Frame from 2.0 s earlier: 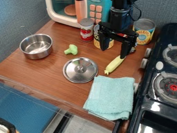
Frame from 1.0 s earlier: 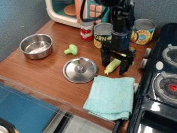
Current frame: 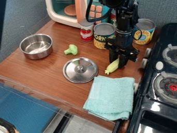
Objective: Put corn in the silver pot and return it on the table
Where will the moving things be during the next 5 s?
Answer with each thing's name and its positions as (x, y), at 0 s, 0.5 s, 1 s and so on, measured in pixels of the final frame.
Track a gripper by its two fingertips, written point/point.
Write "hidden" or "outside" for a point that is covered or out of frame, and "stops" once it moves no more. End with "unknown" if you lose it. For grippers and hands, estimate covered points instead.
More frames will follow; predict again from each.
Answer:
spoon with yellow-green corn handle: (118, 62) (122, 53) (123, 44) (104, 30) (71, 26) (51, 35) (38, 36) (30, 36) (31, 40) (33, 44) (38, 45)
black robot gripper: (112, 64)/(121, 68) (116, 56)/(125, 60) (117, 48)/(128, 52) (97, 34)/(110, 37) (64, 29)/(79, 32) (43, 39)/(58, 41) (31, 40)/(45, 42) (23, 39)/(36, 41) (24, 43)/(37, 45) (27, 48)/(39, 50) (32, 49)/(44, 51)

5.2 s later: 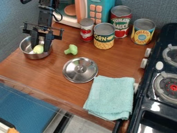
spoon with yellow-green corn handle: (40, 46) (44, 42) (49, 40) (56, 38) (59, 39) (61, 40) (62, 42) (60, 40) (60, 40) (60, 40) (61, 38)
silver pot with wire handle: (36, 46) (38, 46) (44, 44) (52, 42) (56, 40) (59, 39) (61, 38) stops
black robot gripper: (34, 49)/(46, 52) (38, 46)/(50, 48) (44, 43)/(55, 46) (51, 41)/(63, 44) (54, 42)/(65, 45) (55, 43)/(66, 47) (57, 45)/(67, 49) (55, 43)/(66, 46) (54, 42)/(66, 45) (54, 42)/(67, 45) (55, 42)/(67, 43)

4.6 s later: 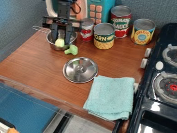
spoon with yellow-green corn handle: (61, 40) (61, 38) (61, 39) (62, 40) (60, 41) (56, 39) (52, 39) (50, 39) (46, 37) (51, 35) (56, 33)
silver pot with wire handle: (61, 39) (61, 39) (61, 39) (62, 40) (62, 40) (61, 42) (59, 43) (57, 44) (55, 45) stops
black robot gripper: (54, 42)/(67, 44) (55, 42)/(68, 43) (55, 43)/(68, 44) (56, 45)/(68, 46) (54, 45)/(67, 46) (50, 44)/(62, 44) (46, 44)/(59, 44) (43, 45)/(57, 44) (38, 42)/(52, 41) (43, 40)/(57, 39) (49, 37)/(62, 37)

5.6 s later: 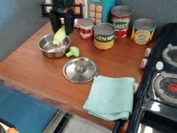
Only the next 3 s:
spoon with yellow-green corn handle: (62, 31) (71, 33) (86, 45) (100, 57) (107, 61) (113, 63) (113, 63)
black robot gripper: (56, 33)/(68, 35) (66, 35)/(78, 38) (81, 47)/(92, 50) (95, 60)/(105, 63) (101, 63)/(111, 67) (106, 65)/(116, 69) (103, 57)/(121, 64)

